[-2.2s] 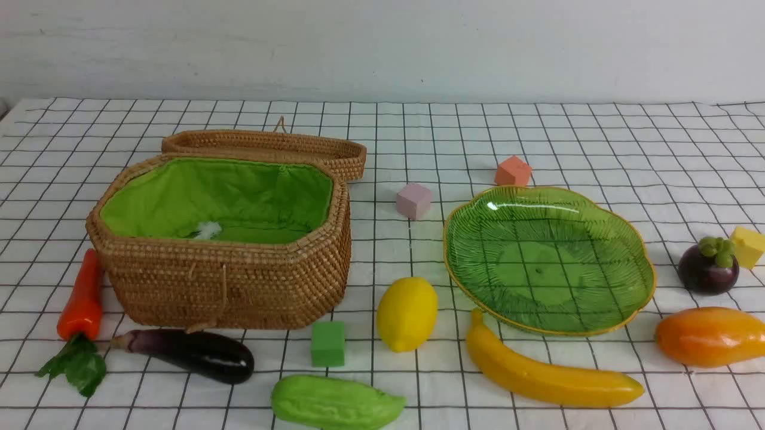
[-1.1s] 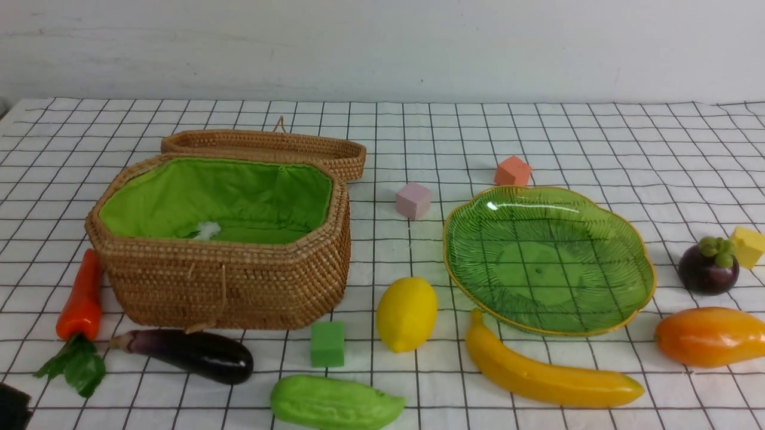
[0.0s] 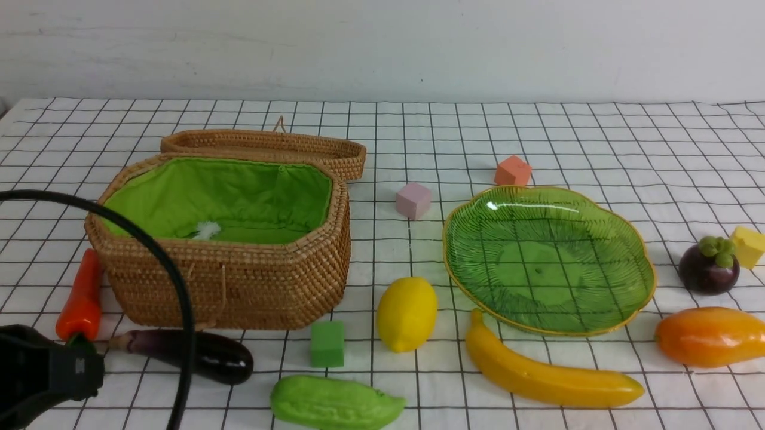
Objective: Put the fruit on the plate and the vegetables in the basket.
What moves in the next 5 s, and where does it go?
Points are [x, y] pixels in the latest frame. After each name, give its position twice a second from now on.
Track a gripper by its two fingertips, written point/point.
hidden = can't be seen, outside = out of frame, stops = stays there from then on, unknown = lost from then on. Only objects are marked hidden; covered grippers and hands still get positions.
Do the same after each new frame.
orange carrot with leaves: [79, 321] [79, 321] [79, 321] [79, 321] [79, 321] [75, 325] [59, 273] [108, 186] [204, 182] [221, 226] [225, 238]
robot's left gripper: [93, 376]/[93, 376] [19, 353]/[19, 353] outside [40, 340]/[63, 333] [41, 332]/[99, 319] [62, 334]/[100, 327] [19, 311]/[62, 308] [124, 179]/[142, 220] [175, 163]/[181, 204] [160, 141]/[192, 189] [183, 414]/[184, 417]

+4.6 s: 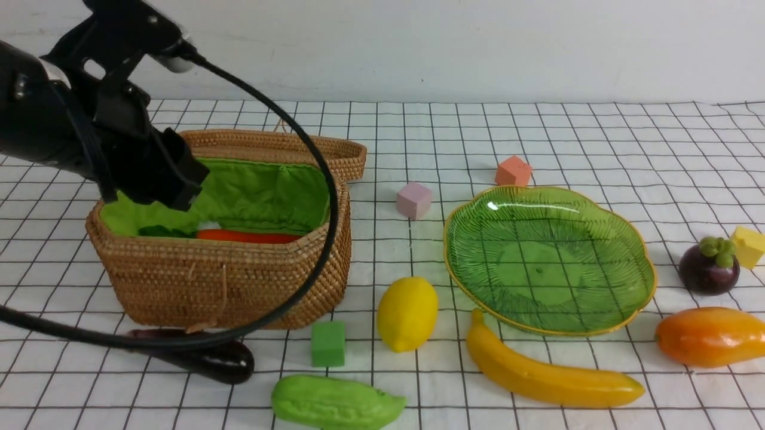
purple eggplant: [189, 354] [189, 354] hidden hidden hidden [174, 382] [131, 402] hidden [119, 426] [126, 429] hidden
robot's left gripper: [174, 162]/[200, 182] [180, 426]/outside [221, 345]/[213, 415] [212, 392]/[211, 398] [204, 404]/[201, 423] [191, 347]/[192, 409] [218, 391]/outside [201, 411]/[199, 418] [155, 370]/[168, 429] [118, 418]/outside outside

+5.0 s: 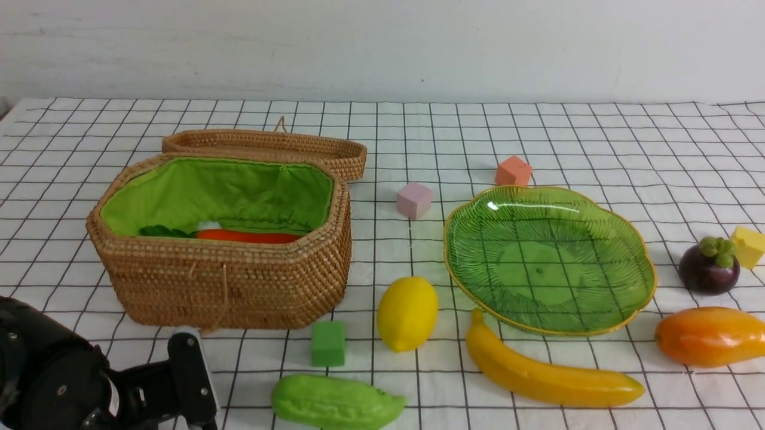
green bitter gourd: [336, 403] [336, 403] [336, 403] [336, 403] [336, 403] [336, 403] [336, 403] [296, 337] [247, 255] [223, 208] [232, 211]
robot's left gripper: outside [140, 171]/[154, 218] [236, 154]/[246, 202] [235, 151]/[252, 211] [333, 419]/[333, 421] [354, 378]/outside [346, 383]/outside [316, 360]/[322, 410] [225, 143]/[244, 188] [232, 153]/[253, 215] [190, 132]/[190, 132]
robot's right gripper: outside outside outside outside outside outside outside outside outside outside [736, 297]/[754, 284]

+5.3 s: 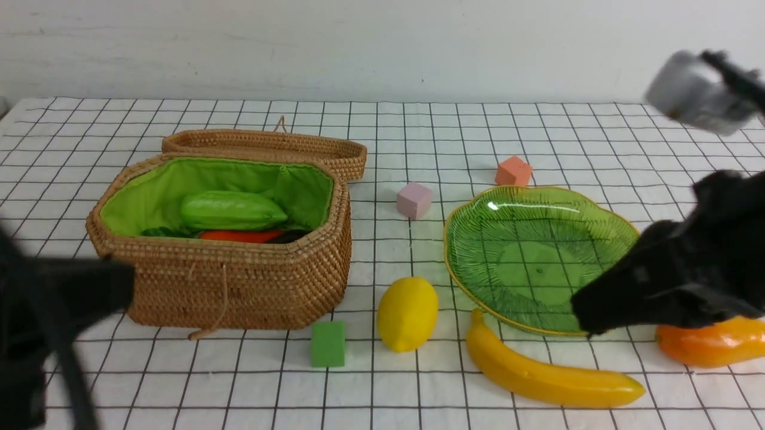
yellow lemon: [408, 314] [409, 314] [410, 313] [412, 313] [458, 279] [529, 244] [532, 266] [532, 264] [537, 263] hidden hidden
yellow banana: [545, 373] [545, 373] [545, 373] [545, 373] [545, 373] [545, 373] [545, 373] [545, 373] [551, 384] [542, 341] [521, 264]
robot's left gripper: [129, 283]/[129, 283] [122, 421]/[122, 421] outside outside outside outside outside outside outside outside outside
robot's right gripper: [579, 309]/[587, 307] [446, 297]/[469, 294] [380, 318]/[443, 314] [378, 330]/[432, 328] [392, 306]/[448, 300] [518, 253]/[573, 249] [530, 250]/[589, 239] [572, 411]/[594, 369] [546, 419]/[560, 377] outside/[552, 400] [501, 270]/[527, 254]

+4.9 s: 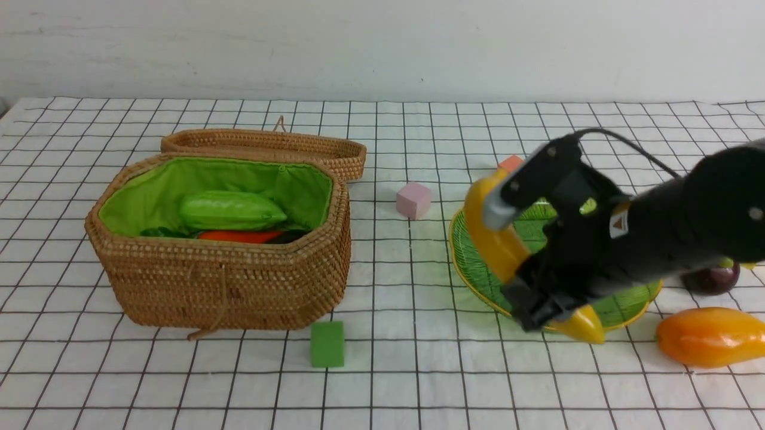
yellow lemon: hidden [565, 270] [571, 265] [576, 264] [577, 265] [577, 265] [577, 265] [577, 265] [563, 257] [550, 240] [550, 241]
orange mango: [712, 337] [712, 337] [712, 337] [712, 337] [709, 331] [705, 349] [699, 367] [684, 256] [643, 254] [618, 248] [618, 248]
robot's left gripper: outside outside outside [144, 424]/[145, 428] outside outside outside stops
robot's right gripper: [507, 297]/[529, 272] [478, 256]/[509, 250] [565, 235]/[609, 218] [713, 322]/[748, 290] [711, 370]/[715, 314] [692, 381]/[695, 336] [673, 396]/[687, 358] [637, 264]/[684, 257] [603, 247]/[647, 242] [636, 207]/[692, 209] [702, 252]/[761, 270]

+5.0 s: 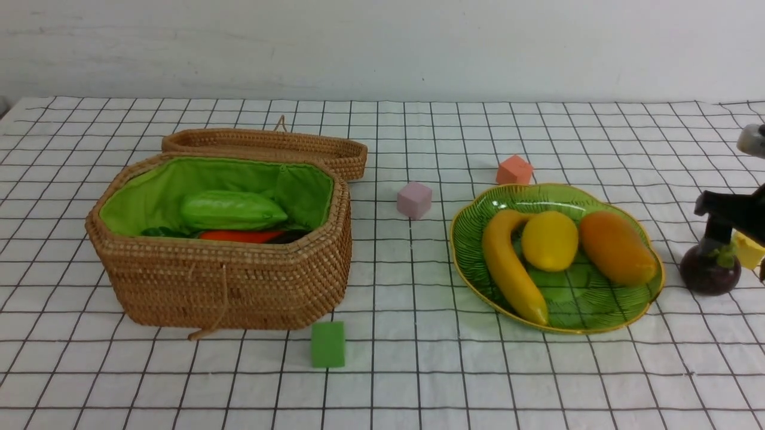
dark purple mangosteen: [710, 268] [709, 265] [708, 264] [653, 257] [595, 268] [574, 275] stops
robot's left gripper: outside outside outside outside outside [93, 386]/[93, 386] outside outside outside stops
robot's right gripper: [702, 252]/[761, 270] [678, 268]/[732, 285] [678, 268]/[729, 281] [673, 236]/[729, 246] [559, 276]/[613, 275] [628, 237]/[671, 233] outside outside outside outside outside

